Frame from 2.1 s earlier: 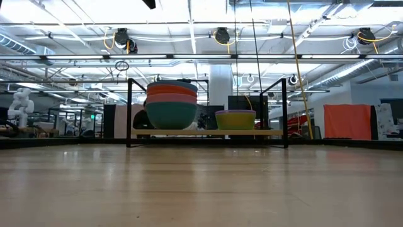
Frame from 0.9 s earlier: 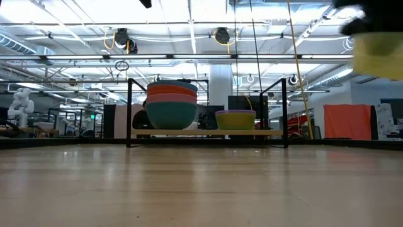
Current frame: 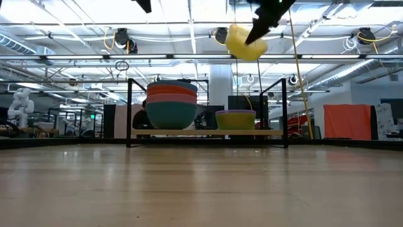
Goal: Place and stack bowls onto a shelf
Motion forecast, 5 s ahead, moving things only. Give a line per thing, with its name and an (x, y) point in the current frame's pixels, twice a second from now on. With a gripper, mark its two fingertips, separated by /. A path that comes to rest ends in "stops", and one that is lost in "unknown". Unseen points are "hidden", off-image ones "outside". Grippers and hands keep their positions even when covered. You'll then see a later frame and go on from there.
small yellow bowl: (246, 43) (231, 84) (238, 104) (239, 108) (241, 108) (242, 111) (242, 117) stops
robot's left gripper: (147, 14)/(147, 13) (149, 19)/(149, 18) (151, 24)/(151, 23) (151, 27)/(151, 26) (151, 26)/(151, 26) (151, 26)/(151, 26) (134, 25)/(134, 24) outside outside outside outside
robot's right gripper: (246, 48)/(246, 48) (231, 86)/(231, 86) (235, 109)/(235, 109) (235, 113)/(235, 112) (237, 110)/(236, 107) (237, 91)/(236, 89) (239, 88)/(239, 88) (245, 66)/(245, 66) (259, 42)/(259, 42) (268, 30)/(268, 30) (271, 33)/(271, 33)

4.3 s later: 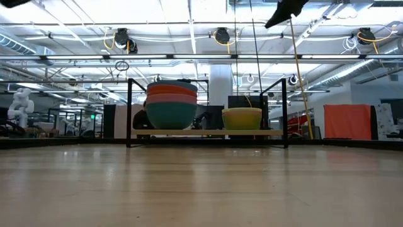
small orange bowl: hidden hidden hidden hidden hidden hidden hidden hidden (189, 41) (205, 58) (221, 74)
robot's left gripper: outside outside outside outside outside outside (46, 63)/(46, 63) (172, 15)/(172, 15) (198, 32)/(198, 32) (223, 55)/(223, 54) (236, 66)/(236, 66)
robot's right gripper: (266, 34)/(266, 34) (270, 32)/(270, 32) (271, 33)/(271, 33) (271, 33)/(271, 33) (271, 33)/(271, 33) (271, 33)/(271, 33) (274, 28)/(274, 28) (282, 17)/(282, 17) (284, 19)/(284, 19) stops

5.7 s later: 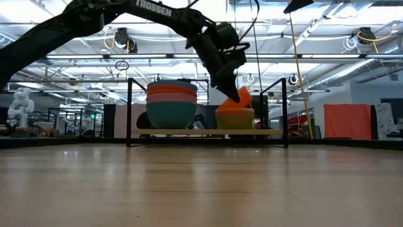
small orange bowl: (235, 103) (233, 108) (233, 114) stops
robot's left gripper: (238, 100)/(238, 100) (235, 103)/(236, 103) (240, 78)/(241, 78) (214, 15)/(216, 13) outside outside outside outside outside outside outside
robot's right gripper: (285, 20)/(285, 20) (285, 20)/(285, 20) (285, 21)/(285, 21) (296, 11)/(296, 11) outside outside outside outside outside outside outside

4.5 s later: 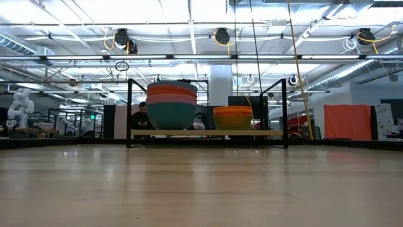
robot's left gripper: outside outside outside outside (71, 0)/outside (97, 37)/(96, 36) (104, 56)/(103, 55) (106, 70)/(106, 69) (106, 75)/(106, 74) (107, 84)/(107, 83) (107, 89)/(108, 88)
robot's right gripper: outside outside outside (320, 26)/(320, 26) (313, 43)/(313, 43) (308, 58)/(308, 58) (305, 77)/(305, 77) (303, 86)/(303, 86) (303, 88)/(303, 88) stops

